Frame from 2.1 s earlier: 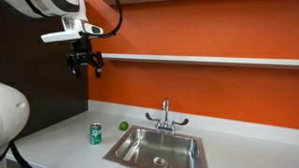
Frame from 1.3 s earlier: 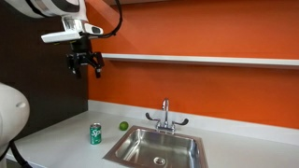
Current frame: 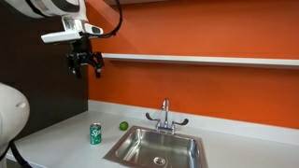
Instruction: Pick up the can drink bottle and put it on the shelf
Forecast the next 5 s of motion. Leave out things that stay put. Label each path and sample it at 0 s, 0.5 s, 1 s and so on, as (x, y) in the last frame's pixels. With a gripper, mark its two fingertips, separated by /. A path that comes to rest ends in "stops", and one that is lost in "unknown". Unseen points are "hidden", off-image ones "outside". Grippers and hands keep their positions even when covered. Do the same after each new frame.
gripper: (99, 78)/(81, 79) (99, 78)/(81, 79) (100, 87)/(82, 87) (91, 98)/(73, 98) (87, 108)/(71, 107) (91, 119)/(76, 117) (90, 129)/(76, 127) (89, 137)/(74, 135) (91, 138)/(77, 135) (96, 136)/(82, 133) (98, 133)/(85, 130)

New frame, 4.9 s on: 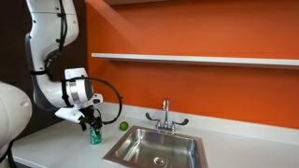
green Sprite can: (95, 133) (95, 133) (95, 133) (95, 133) (96, 133) (92, 134) (88, 134) (85, 131) (90, 114) (90, 95) (91, 76)
gripper: (97, 133)/(84, 130) (99, 131)/(87, 128) (100, 130)/(88, 127) (101, 132)/(90, 128) (100, 133)/(93, 131) (101, 133)/(93, 130) (96, 134)/(89, 130) (89, 132)/(83, 129) (96, 114)/(89, 112) (96, 94)/(89, 94) (95, 73)/(87, 73)

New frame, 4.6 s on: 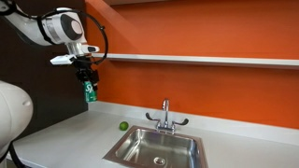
green Sprite can: (90, 91) (91, 73) (91, 54) (96, 45) (102, 43) (109, 40) (115, 42) (119, 44) stops
gripper: (96, 90)/(88, 90) (94, 69)/(86, 69) (97, 51)/(89, 51) (99, 37)/(91, 38) (106, 32)/(98, 34) (114, 36)/(106, 37) (121, 40)/(114, 42) (124, 43)/(117, 44) stops

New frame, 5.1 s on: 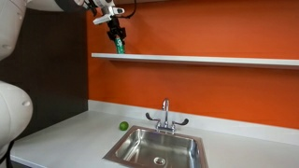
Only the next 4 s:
gripper: (124, 45)/(117, 46) (126, 45)/(119, 46) (129, 45)/(119, 47) (128, 44)/(118, 46) (125, 44)/(115, 46) (120, 43)/(110, 45) (111, 43)/(99, 45) (100, 48)/(88, 51) (95, 66)/(83, 68)

